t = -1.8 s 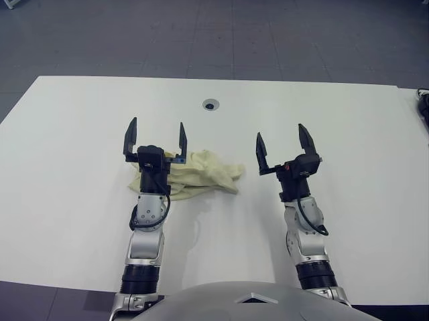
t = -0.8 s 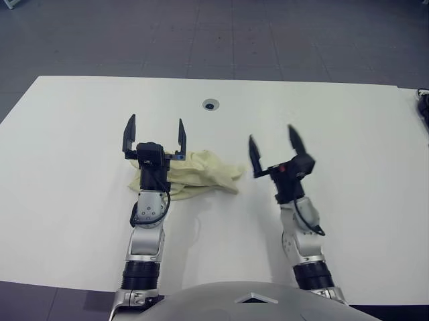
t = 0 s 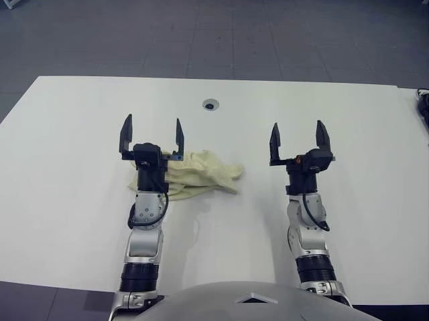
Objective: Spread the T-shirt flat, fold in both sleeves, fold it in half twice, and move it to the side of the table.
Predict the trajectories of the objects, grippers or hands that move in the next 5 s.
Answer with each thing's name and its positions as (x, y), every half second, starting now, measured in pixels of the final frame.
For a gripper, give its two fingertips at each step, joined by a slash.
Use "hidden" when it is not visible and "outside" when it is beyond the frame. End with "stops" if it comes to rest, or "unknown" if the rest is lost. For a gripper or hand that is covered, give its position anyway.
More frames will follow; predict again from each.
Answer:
pale yellow T-shirt: (185, 175) (185, 175) (185, 175) (185, 175) (185, 175) (185, 175) (187, 179) (189, 181) (190, 182) (191, 182) (196, 171)
left gripper: (131, 114)/(178, 118) (116, 113)/(164, 114) (108, 113)/(157, 111) (114, 112)/(162, 111) (117, 111)/(165, 111) (88, 94)/(141, 101) (103, 134)/(141, 160) (133, 168)/(153, 197) (145, 166)/(157, 187) (156, 165)/(162, 177) (159, 143)/(162, 152)
right gripper: (276, 122)/(318, 120) (231, 164)/(263, 144) (200, 190)/(222, 161) (201, 183)/(214, 164) (206, 177)/(210, 168) (210, 179)/(209, 173) (211, 190)/(209, 185) (212, 197)/(209, 191) (213, 197)/(211, 191) (214, 197)/(212, 192) (236, 161)/(236, 156)

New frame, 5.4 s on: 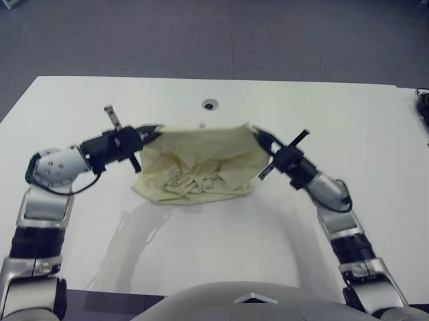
pale yellow T-shirt: (200, 162) (240, 54) (253, 105) (240, 158) (227, 211) (227, 211) (227, 211) (229, 221) stops
left gripper: (161, 126)/(162, 132) outside (191, 95)/(190, 102) (191, 179)/(189, 186) (190, 263)/(188, 271) (192, 237)/(188, 263) (186, 159)/(184, 190) (169, 173)/(168, 205) (184, 154)/(182, 186) (199, 135)/(197, 168) (205, 121)/(204, 153)
right gripper: (253, 132)/(254, 128) outside (302, 59)/(304, 50) (288, 172)/(285, 158) (273, 285)/(265, 267) (278, 257)/(275, 222) (283, 207)/(289, 171) (303, 236)/(302, 197) (286, 206)/(287, 169) (269, 175)/(273, 142) (262, 157)/(268, 126)

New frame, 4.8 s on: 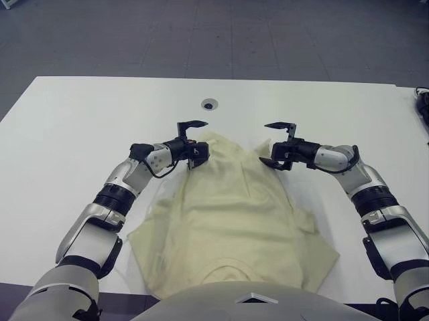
pale yellow T-shirt: (231, 224) (230, 222) (227, 219) (227, 219) (227, 219) (228, 220) (228, 219) (223, 209) (222, 207) (221, 207) (224, 204)
left gripper: (208, 124)/(205, 156) (200, 116)/(203, 148) (191, 118)/(192, 152) (190, 122)/(191, 156) (191, 118)/(194, 152) (189, 120)/(192, 153) (190, 121)/(193, 154) (180, 110)/(190, 142) (173, 92)/(189, 126) (128, 70)/(165, 105) (119, 111)/(157, 132)
right gripper: (259, 157)/(264, 126) (268, 158)/(273, 126) (278, 162)/(284, 130) (283, 169)/(288, 136) (263, 159)/(267, 126) (278, 177)/(278, 144) (279, 171)/(283, 138) (282, 160)/(290, 128) (272, 133)/(287, 100) (256, 154)/(264, 122) (271, 136)/(292, 104)

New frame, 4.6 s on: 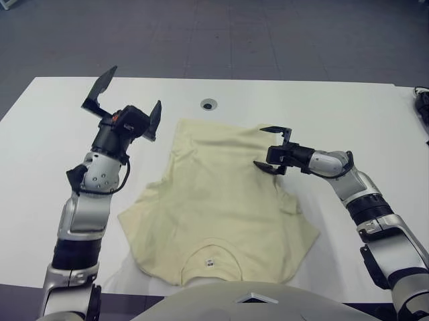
pale yellow T-shirt: (221, 207) (224, 204) (227, 201) (229, 199) (230, 199) (231, 199) (233, 199) (235, 198) stops
left gripper: (117, 66)/(160, 100) (119, 123)/(156, 140) (122, 180)/(153, 180) (127, 211)/(147, 202) (132, 207)/(140, 203) (146, 206)/(148, 204) (169, 206)/(172, 206) (193, 205)/(196, 207) (182, 189)/(193, 191) (121, 149)/(151, 150) (86, 139)/(130, 137)
right gripper: (253, 161)/(259, 129) (275, 130)/(300, 97) (298, 99)/(342, 66) (313, 82)/(369, 48) (312, 83)/(367, 50) (312, 88)/(365, 56) (313, 94)/(365, 64) (314, 100)/(364, 72) (317, 132)/(357, 106) (323, 205)/(339, 181) (319, 226)/(327, 207)

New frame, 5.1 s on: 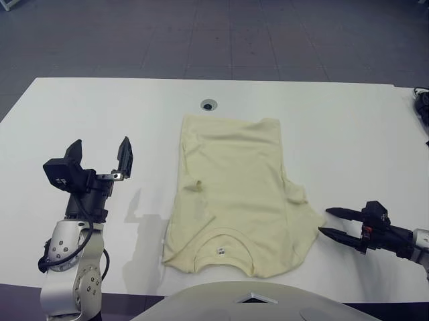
left gripper: (80, 139)/(127, 136) (81, 142)/(126, 139) (81, 144)/(125, 139) (83, 145)/(127, 140) (88, 145)/(131, 140) (94, 142)/(139, 143) (100, 139)/(147, 146) (122, 160)/(156, 173) (154, 198)/(166, 214) (186, 236)/(176, 255) (178, 246)/(176, 251)
right gripper: (318, 228)/(325, 210) (320, 224)/(323, 216) (320, 217)/(321, 213) (305, 212)/(305, 210) (267, 211)/(268, 208) (259, 207)/(260, 200) (258, 204)/(261, 189) (264, 216)/(265, 198) (274, 240)/(272, 220) (284, 263)/(280, 241) (280, 252)/(275, 245)

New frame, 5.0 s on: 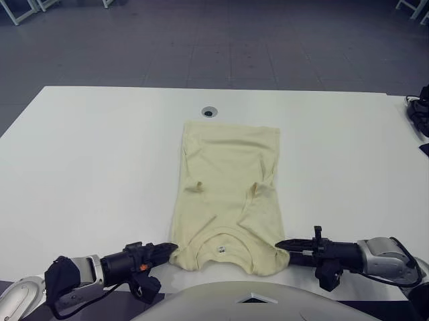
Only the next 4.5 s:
pale yellow T-shirt: (229, 199) (231, 211) (233, 224) (234, 214) (235, 188) (234, 181) (233, 180) (253, 171) (255, 212) (255, 223)
left gripper: (178, 246)/(176, 251) (167, 262)/(165, 267) (156, 279)/(153, 284) (165, 227)/(163, 232) (180, 149)/(179, 153) (172, 133)/(177, 139) (147, 122)/(167, 133) (127, 91)/(162, 115) (126, 78)/(165, 107) (134, 83)/(172, 114)
right gripper: (280, 252)/(275, 245) (295, 260)/(292, 254) (310, 269)/(308, 263) (309, 231)/(308, 225) (296, 162)/(296, 155) (289, 146)/(293, 136) (283, 133)/(295, 116) (279, 151)/(282, 121) (273, 223)/(262, 186) (251, 211)/(252, 167)

